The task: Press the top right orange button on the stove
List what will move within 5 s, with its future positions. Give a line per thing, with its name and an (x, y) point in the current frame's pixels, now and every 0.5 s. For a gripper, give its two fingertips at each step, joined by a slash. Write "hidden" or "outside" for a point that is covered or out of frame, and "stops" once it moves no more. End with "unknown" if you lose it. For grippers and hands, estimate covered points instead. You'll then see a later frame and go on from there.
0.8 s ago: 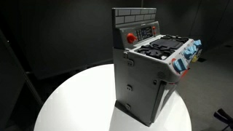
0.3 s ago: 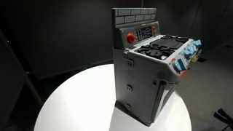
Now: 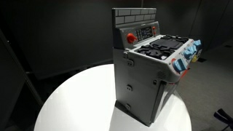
black robot gripper: outside (227, 26)/(232, 25) (211, 28)/(219, 26) (196, 29)/(206, 27) (190, 31)/(200, 29) (174, 33)/(183, 31) (165, 32)/(174, 30) (160, 31)/(169, 29) (155, 30)/(164, 28) (165, 30)/(174, 29) (176, 31)/(183, 30)

